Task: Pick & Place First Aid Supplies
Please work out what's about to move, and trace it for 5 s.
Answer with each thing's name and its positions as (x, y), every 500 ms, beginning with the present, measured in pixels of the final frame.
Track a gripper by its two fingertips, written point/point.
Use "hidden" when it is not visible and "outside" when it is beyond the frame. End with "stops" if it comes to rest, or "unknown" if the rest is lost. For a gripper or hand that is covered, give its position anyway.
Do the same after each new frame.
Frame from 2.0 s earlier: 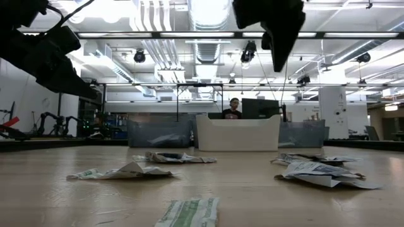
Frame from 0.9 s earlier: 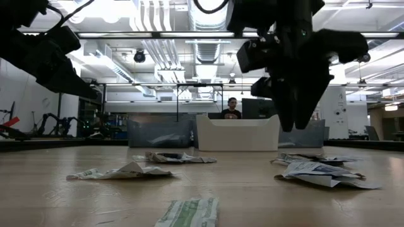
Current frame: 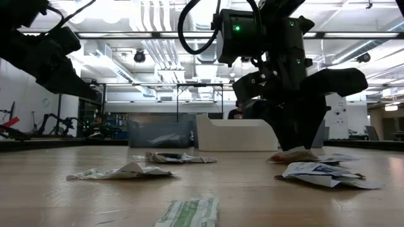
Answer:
blue and white gauze packet: (295, 154) (295, 157) (306, 127) (194, 82) (199, 78) (228, 95) hidden hidden hidden hidden hidden
blue and white gauze packet: (333, 159) (324, 158) (328, 160) stops
crumpled white dressing packet: (288, 160) (282, 160) (278, 159) stops
robot's right gripper: (304, 171)/(294, 170) (295, 161)/(293, 161) (306, 125)/(306, 125) (182, 74)/(182, 74) (203, 72)/(203, 72) (231, 92)/(231, 92) (234, 113)/(234, 113) (236, 123)/(236, 123) (240, 121)/(243, 121) (252, 60)/(255, 64) (292, 44)/(290, 49)

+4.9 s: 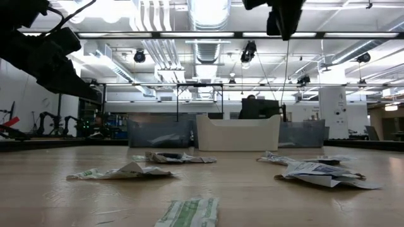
blue and white gauze packet: (328, 160) (328, 160) (328, 159) (328, 159) (328, 159) (326, 158) (317, 156) (311, 121) (231, 64) (223, 86) hidden
robot's left gripper: (95, 100)/(94, 99) (95, 100)/(94, 99) (95, 100)/(94, 99) (95, 100)/(94, 99) (95, 100)/(94, 99) (95, 100)/(95, 99) (95, 99)/(95, 98) (98, 78)/(96, 75) (95, 73)/(91, 70) stops
robot's right gripper: (286, 34)/(285, 40) (290, 83)/(285, 88) (302, 113)/(292, 118) (312, 131)/(301, 135) (316, 142)/(304, 145) (315, 170)/(304, 169) (304, 168)/(302, 168) (301, 134)/(301, 134) (228, 63)/(228, 63) (225, 82)/(225, 82) (227, 117)/(227, 117)

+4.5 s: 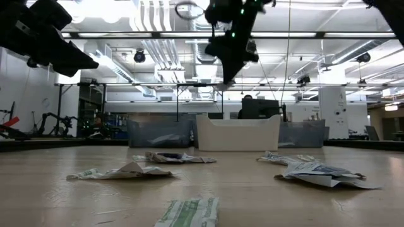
crumpled white dressing packet: (278, 159) (278, 159) (278, 159) (278, 159) (278, 159) (278, 159) (278, 159) (278, 159) (280, 159) (279, 157) (223, 94)
robot's left gripper: (96, 70)/(92, 67) (97, 70)/(93, 67) (97, 70)/(93, 67) (96, 71)/(92, 68) (91, 81)/(87, 80) stops
robot's right gripper: (225, 82)/(225, 82) (227, 117)/(227, 117) (229, 122)/(230, 122) (242, 101)/(245, 102) (232, 34)/(233, 39) (254, 47)/(257, 53) (261, 119)/(264, 121) (266, 146)/(268, 147) (271, 162)/(273, 161) (273, 163)/(273, 163) (240, 108)/(240, 108)

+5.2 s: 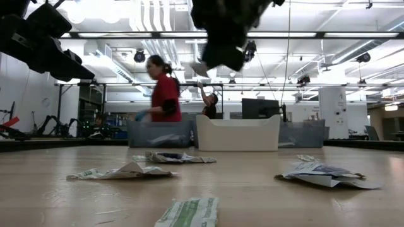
crumpled white dressing packet: (200, 69) (209, 90) (229, 122) hidden hidden hidden hidden hidden hidden hidden hidden
small green and white bandage: (307, 158) (307, 158) (307, 158) (307, 158) (307, 158) (307, 158) (307, 158) (307, 158) (306, 157) (310, 154) (321, 128)
robot's right gripper: (200, 74)/(200, 74) (212, 86)/(212, 86) (228, 121)/(228, 121) (227, 122)/(226, 121) (209, 83)/(208, 86) (210, 37)/(209, 43) (298, 106)/(295, 110) (309, 128)/(306, 128) (306, 157)/(303, 155) (307, 163)/(306, 163) (331, 124)/(331, 124)

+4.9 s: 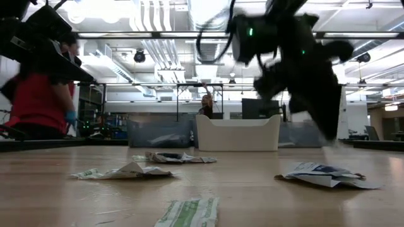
small green and white bandage: (332, 144) (275, 64) (281, 69) hidden hidden hidden hidden hidden hidden hidden hidden
robot's right gripper: (329, 144)/(329, 144) (280, 65)/(280, 66) (280, 62)/(280, 62) (289, 103)/(289, 103) (287, 122)/(287, 122) (282, 126)/(282, 126) (287, 115)/(291, 113) (259, 57)/(263, 61) (267, 19)/(269, 26) (306, 63)/(308, 71) (324, 150)/(326, 148)

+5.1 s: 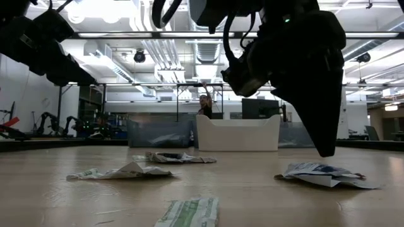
blue and white gauze packet: (322, 170) (322, 170) (326, 170) (324, 161) (286, 110) (215, 59) (236, 97) hidden hidden hidden hidden
robot's right gripper: (325, 155)/(327, 152) (316, 161)/(320, 158) (326, 182)/(329, 178) (329, 180)/(329, 179) (280, 105)/(280, 105) (219, 55)/(219, 55) (238, 96)/(238, 96) (234, 119)/(234, 119) (229, 125)/(229, 125) (238, 107)/(241, 107) (233, 52)/(235, 55)

